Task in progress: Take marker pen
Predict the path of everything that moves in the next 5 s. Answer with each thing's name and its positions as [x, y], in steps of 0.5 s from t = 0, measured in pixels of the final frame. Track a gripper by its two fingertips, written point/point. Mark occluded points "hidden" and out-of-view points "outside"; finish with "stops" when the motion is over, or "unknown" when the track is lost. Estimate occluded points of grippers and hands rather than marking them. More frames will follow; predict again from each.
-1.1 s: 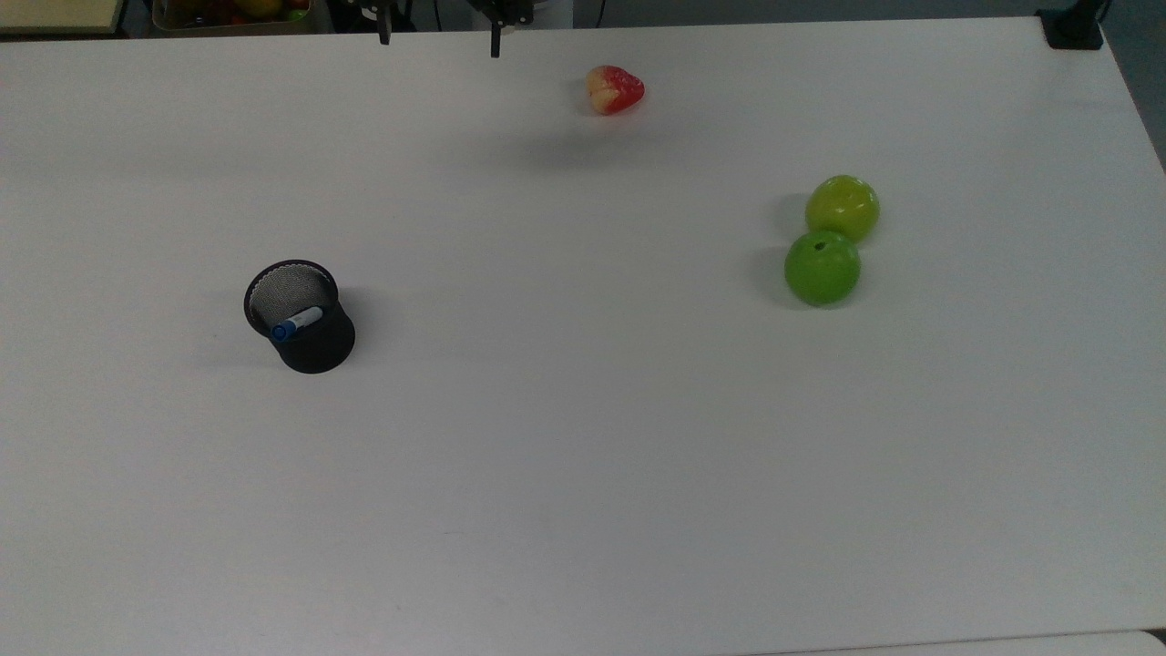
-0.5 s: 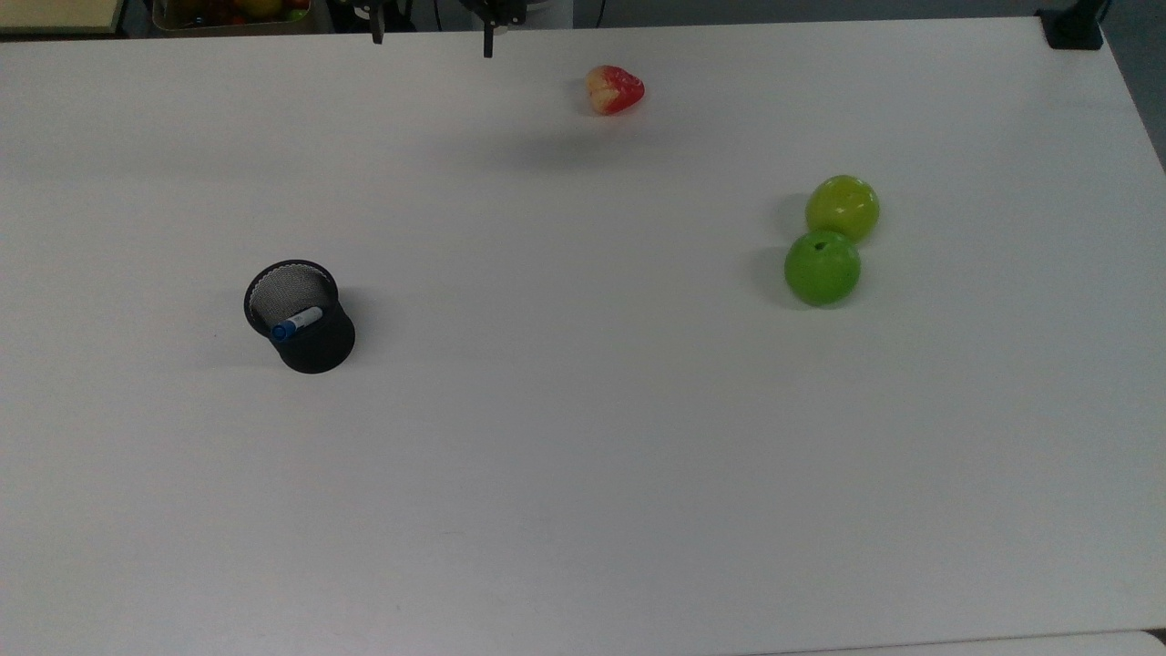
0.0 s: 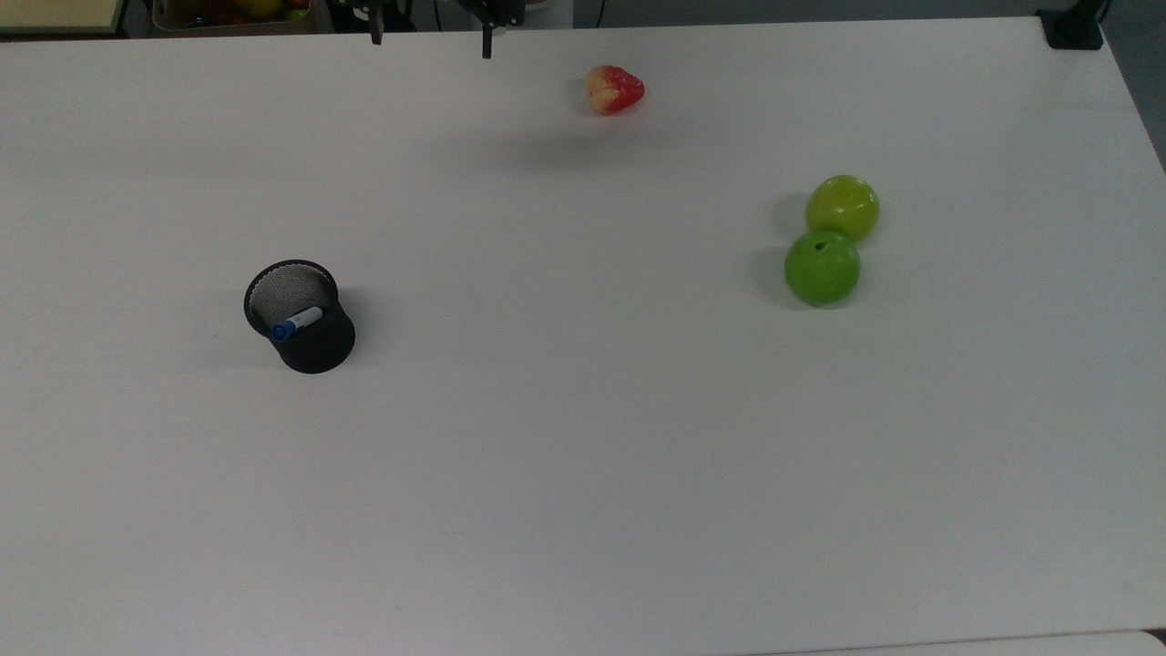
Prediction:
white marker pen with blue cap: [302, 321] [302, 321] [302, 321] [302, 321] [302, 321] [302, 321] [300, 321] [297, 321] [295, 320] [286, 318] [248, 289]
gripper: [385, 39]/[486, 53] [314, 39]/[414, 54] [228, 96]/[329, 113] [205, 202]/[304, 219] [210, 279]/[306, 295] [223, 327]/[308, 340] [244, 340]/[289, 347] [256, 343]/[279, 347] [258, 344]/[276, 346] [248, 343]/[267, 346] [212, 303]/[233, 307]

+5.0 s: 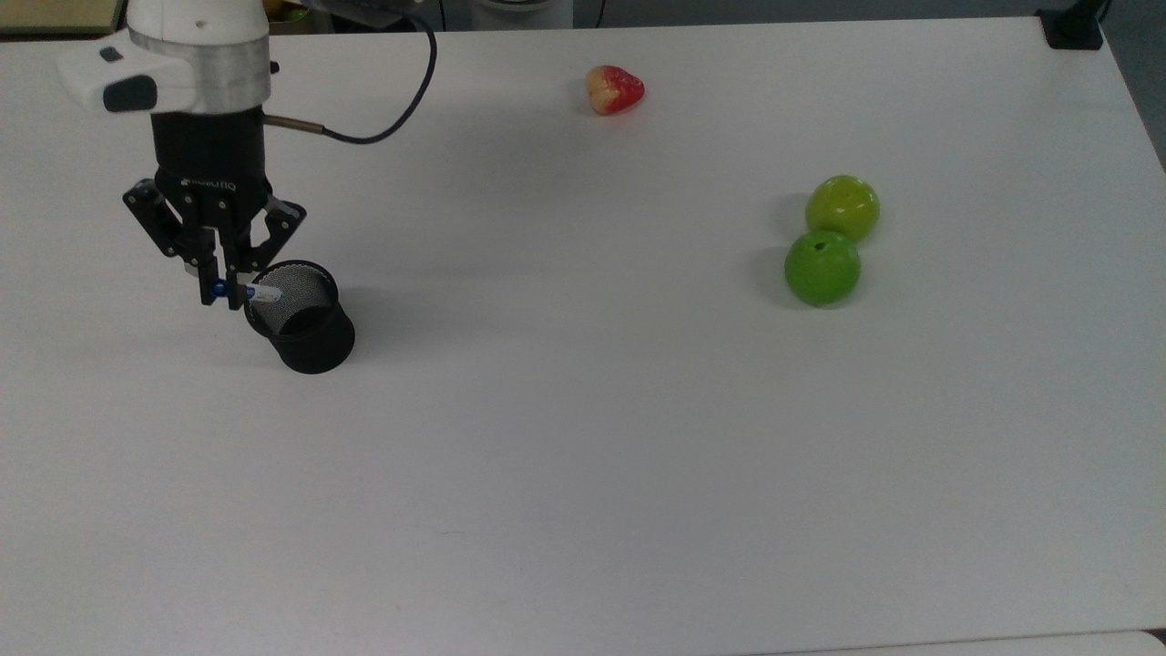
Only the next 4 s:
white marker pen with blue cap: [250, 292] [234, 247] [336, 251] [474, 235] [553, 224] [576, 232] [569, 247] [562, 259] [571, 259]
gripper: [215, 307]/[236, 310] [179, 245]/[202, 249] [306, 264]/[328, 266] [480, 269]/[498, 268] [565, 267]/[582, 264] [579, 280]/[595, 277] [570, 283]/[611, 277] [551, 283]/[629, 271] [521, 247]/[607, 245]

